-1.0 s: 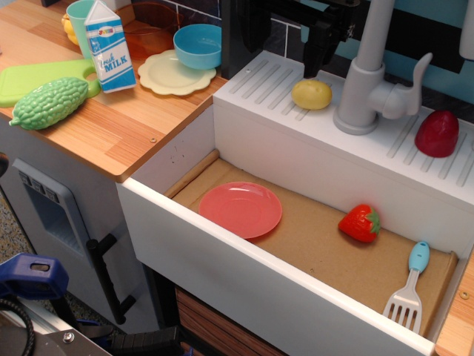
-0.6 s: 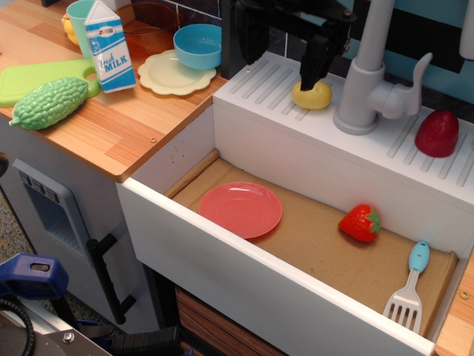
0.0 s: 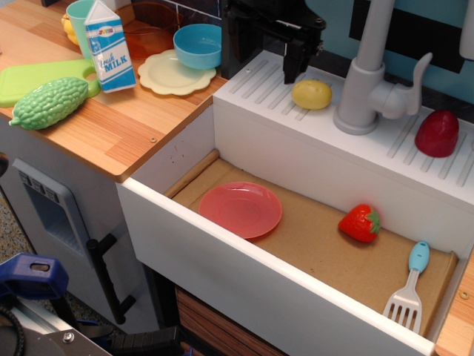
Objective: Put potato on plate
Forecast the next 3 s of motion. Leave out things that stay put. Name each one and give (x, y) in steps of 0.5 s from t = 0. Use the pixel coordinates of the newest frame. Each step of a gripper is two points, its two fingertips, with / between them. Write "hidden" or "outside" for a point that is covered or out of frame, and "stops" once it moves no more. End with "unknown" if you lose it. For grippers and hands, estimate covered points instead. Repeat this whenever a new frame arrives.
yellow toy potato: (312, 94) (312, 94) (312, 94) (302, 92) (285, 89) (265, 110) (243, 146)
black robot gripper: (241, 62)/(289, 83) (258, 71)/(301, 91) (276, 80)/(316, 99) (276, 87)/(313, 105) (265, 93)/(300, 108) (247, 117)/(281, 132) (225, 153)/(258, 169)

